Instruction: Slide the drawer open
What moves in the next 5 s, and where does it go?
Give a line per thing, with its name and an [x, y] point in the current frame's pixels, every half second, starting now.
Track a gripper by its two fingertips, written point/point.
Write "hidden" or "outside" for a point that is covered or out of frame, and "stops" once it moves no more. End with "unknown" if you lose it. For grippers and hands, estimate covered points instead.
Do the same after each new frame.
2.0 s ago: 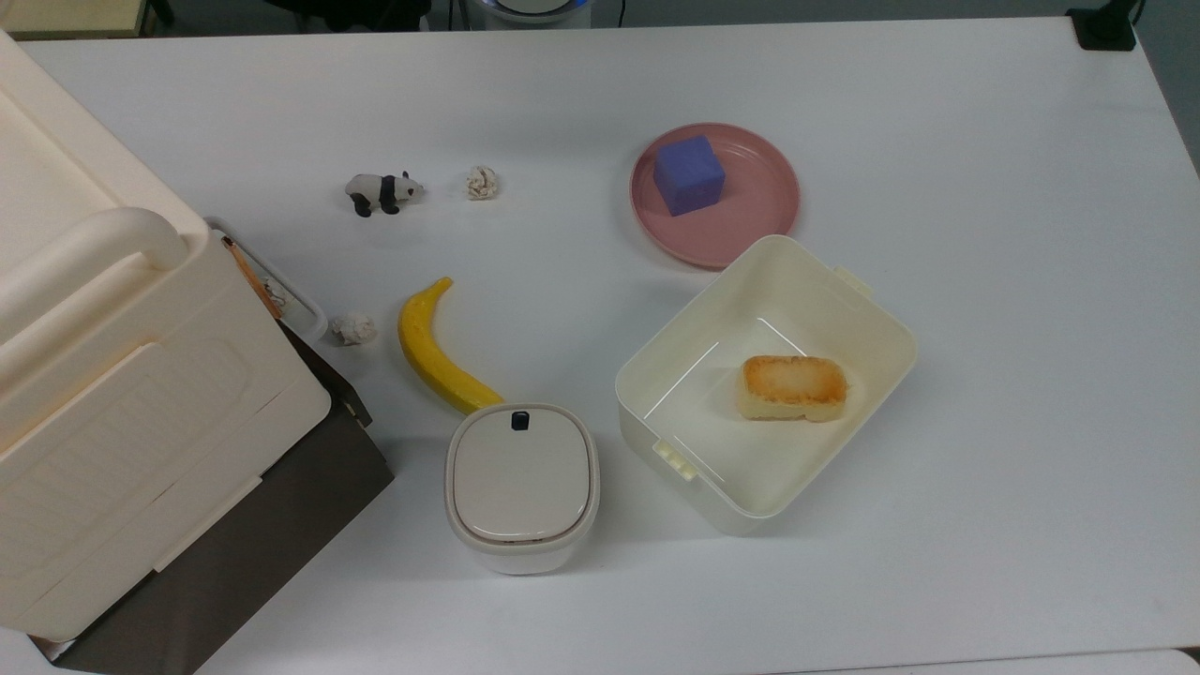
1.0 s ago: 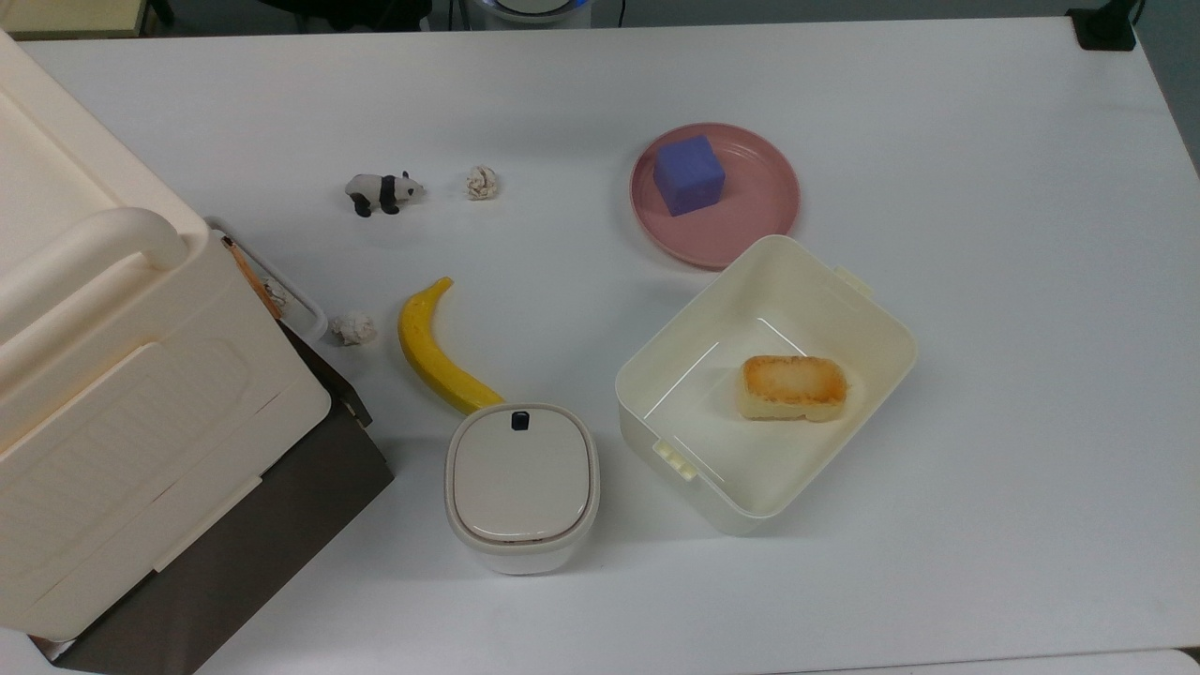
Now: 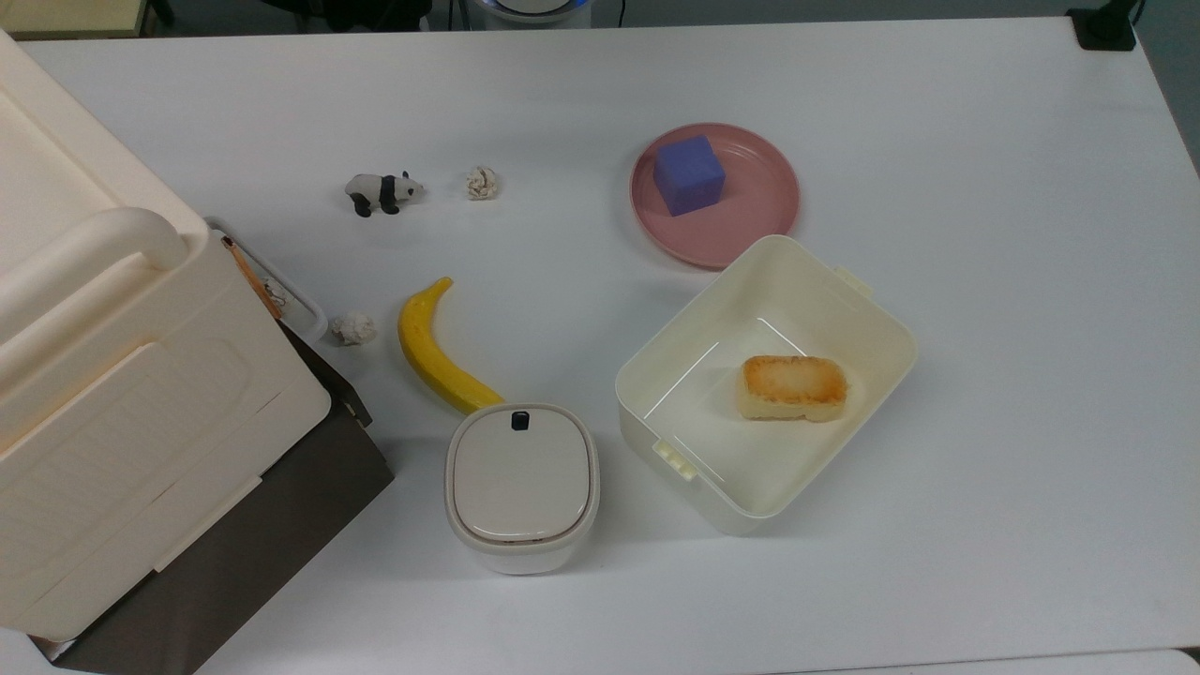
gripper: [323, 3]/outside [304, 35]/[405, 3] [269, 97]/[373, 72] [247, 123]/[340, 86] [243, 154]/[329, 112] [251, 209]/[334, 166] [232, 250]/[314, 209] [253, 267]/[331, 224] [269, 276]/[343, 232] [279, 276]/[354, 234] [294, 274]/[368, 231]

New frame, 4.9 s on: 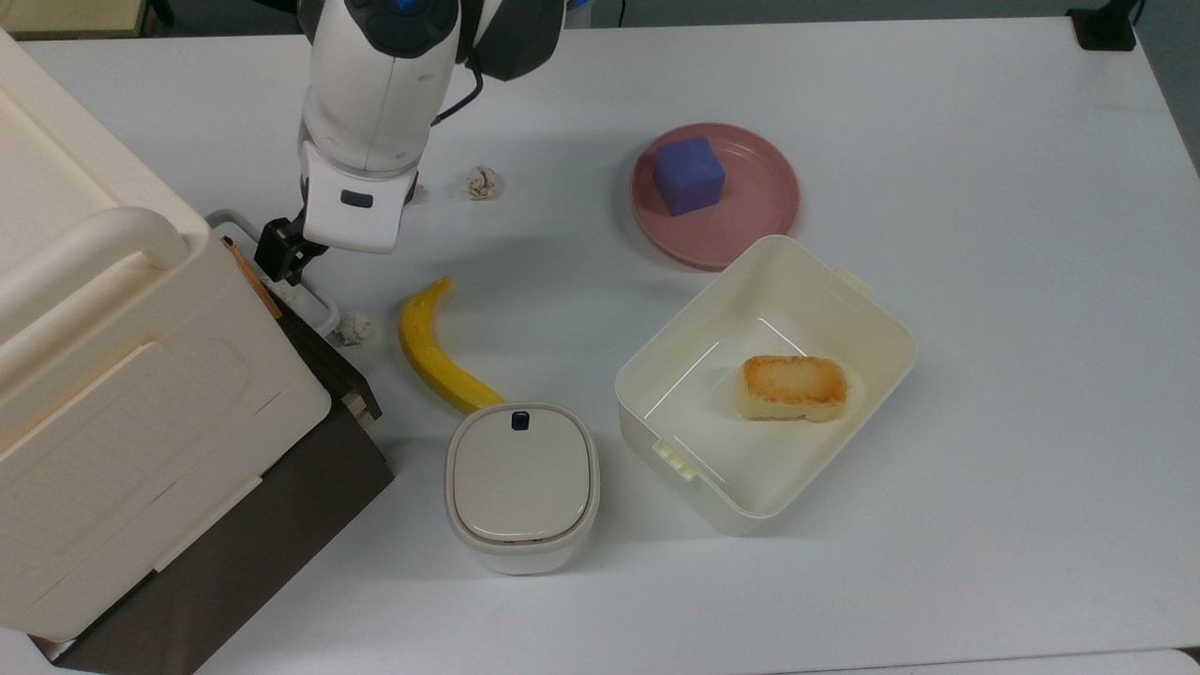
wooden drawer with white handle: [131, 371] [146, 359] [166, 342] [188, 326] [211, 310] [221, 304] stops
gripper: [291, 277]/[365, 234] [306, 266]/[378, 221] [326, 251]/[396, 204] [347, 237]/[415, 188] [371, 225]/[437, 175] [397, 212]/[462, 159] [370, 176]/[458, 138] [371, 98]/[477, 105] [369, 1]/[477, 16] outside outside

